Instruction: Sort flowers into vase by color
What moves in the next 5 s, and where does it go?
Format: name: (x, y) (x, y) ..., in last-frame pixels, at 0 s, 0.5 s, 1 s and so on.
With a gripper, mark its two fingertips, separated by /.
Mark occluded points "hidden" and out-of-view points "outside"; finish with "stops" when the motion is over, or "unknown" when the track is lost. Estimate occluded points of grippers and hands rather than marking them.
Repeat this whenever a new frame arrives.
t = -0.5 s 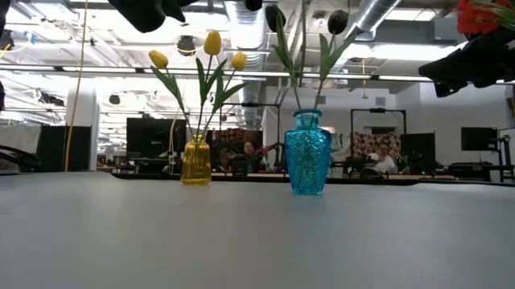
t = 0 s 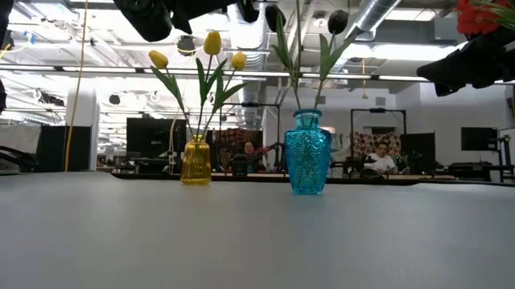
black tulip with green stem: (299, 26) (305, 42) (310, 58) (317, 65) (324, 71) (330, 75) stops
robot's left gripper: outside outside outside (317, 27)/(321, 23) (306, 15)/(313, 6) outside (177, 20)/(177, 20) (157, 70)/(157, 70) (145, 55)/(145, 55) (140, 66)/(140, 66) (140, 74)/(140, 74)
robot's right gripper: (419, 74)/(418, 75) (418, 75)/(417, 75) (419, 80)/(418, 81) (419, 79)/(418, 80) (419, 80)/(418, 80) (420, 83)/(419, 84) (422, 88)/(420, 88) (422, 87)/(421, 88) (420, 82)/(419, 83) (419, 73)/(418, 73) (422, 89)/(421, 90)

